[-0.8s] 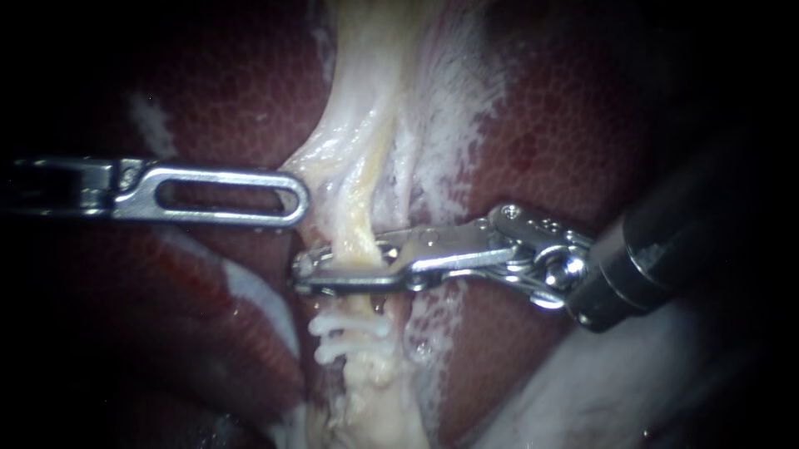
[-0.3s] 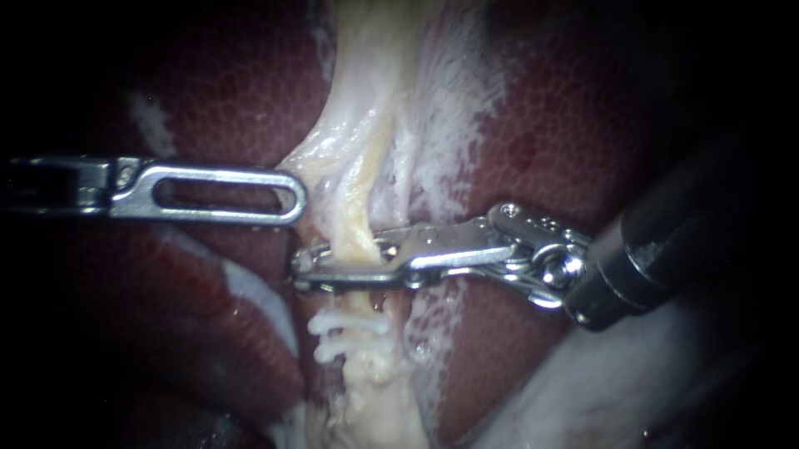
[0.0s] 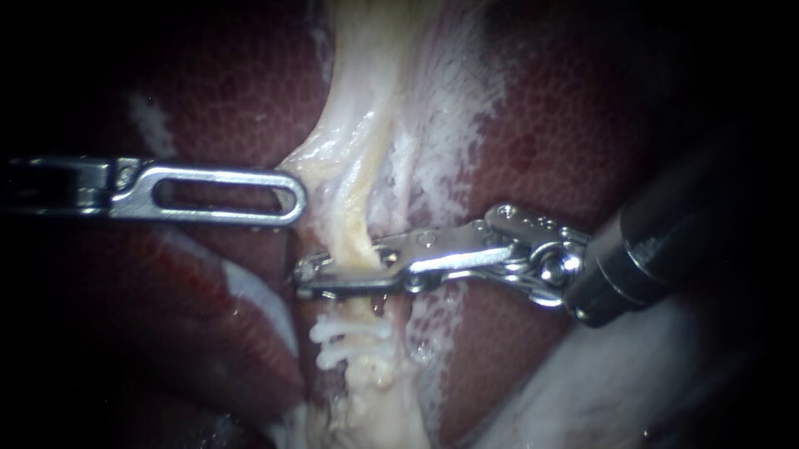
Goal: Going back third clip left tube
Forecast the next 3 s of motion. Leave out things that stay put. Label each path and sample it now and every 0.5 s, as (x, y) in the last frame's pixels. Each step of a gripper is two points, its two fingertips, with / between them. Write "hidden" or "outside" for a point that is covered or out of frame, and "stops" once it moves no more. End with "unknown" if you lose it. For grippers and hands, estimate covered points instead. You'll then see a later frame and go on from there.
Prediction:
white surgical clip: (341, 271) (339, 272) (338, 274) (339, 274) (340, 274) (348, 274) (364, 272)
left gripper: (306, 200)/(301, 205) (304, 200)/(299, 205) (303, 200)/(298, 205) (302, 200)/(297, 205) (303, 200)/(298, 205) (310, 202)/(305, 207) (336, 207)/(331, 212)
right gripper: (300, 263)/(298, 288) (332, 258)/(316, 318) (379, 249)/(371, 330) (443, 232)/(455, 315) (484, 213)/(489, 304) (491, 207)/(497, 300) (492, 206)/(498, 300)

